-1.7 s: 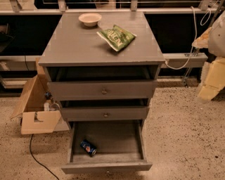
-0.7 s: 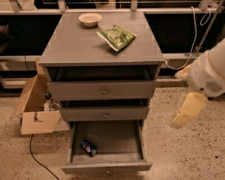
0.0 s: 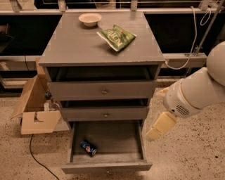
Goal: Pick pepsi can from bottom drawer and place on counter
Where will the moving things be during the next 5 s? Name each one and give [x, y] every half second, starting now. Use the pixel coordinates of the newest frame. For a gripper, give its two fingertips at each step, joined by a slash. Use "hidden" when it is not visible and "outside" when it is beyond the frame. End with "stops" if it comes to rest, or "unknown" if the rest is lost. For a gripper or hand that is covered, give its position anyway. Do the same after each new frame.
robot gripper with yellow fingers: [148, 139]/[157, 94] [130, 148]/[142, 108] [114, 154]/[128, 117] [104, 155]/[119, 121] [103, 152]/[119, 118] [105, 148]/[119, 116] [105, 147]/[117, 118] [103, 149]/[113, 122] [98, 154]/[108, 128] [92, 155]/[103, 131] [89, 155]/[102, 133]

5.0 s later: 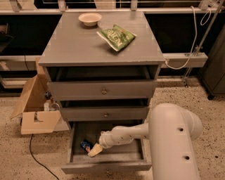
blue pepsi can: [88, 148] [88, 148] [88, 148] [88, 148] [88, 147] [90, 146] [93, 143] [95, 141] [95, 140] [94, 137] [95, 128]
robot gripper with yellow fingers: [89, 155]/[102, 133] [86, 155]/[98, 133] [83, 155]/[94, 133] [81, 156]/[91, 135] [82, 153]/[89, 139] [84, 151]/[89, 139] [88, 148]/[91, 137] [92, 146]/[93, 134] [91, 146]/[92, 134] [91, 143]/[91, 130] [92, 135]/[90, 121]

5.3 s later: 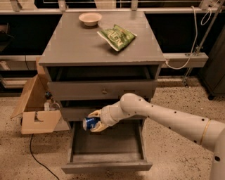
blue pepsi can: [94, 123] [94, 120] [96, 115] [97, 94] [98, 88] [98, 73] [98, 51] [97, 49] [94, 45] [89, 38] [86, 36]
robot gripper with yellow fingers: [91, 130]/[88, 116] [92, 128]/[89, 113] [93, 123]/[90, 107] [95, 104]/[91, 86] [96, 97]/[91, 79] [96, 83]/[91, 64] [95, 61]/[91, 41] [93, 58]/[89, 39] [89, 53]/[86, 34] [84, 46]/[82, 28] [81, 43]/[80, 26]

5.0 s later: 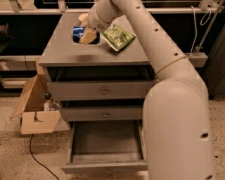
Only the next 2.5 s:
blue pepsi can: [86, 36] [84, 37] [83, 38] [82, 39] [82, 40] [81, 42]
robot gripper with yellow fingers: [81, 43]/[80, 26] [78, 44]/[80, 28] [77, 44]/[79, 29] [75, 44]/[79, 29] [75, 46]/[78, 31] [78, 48]/[84, 24]

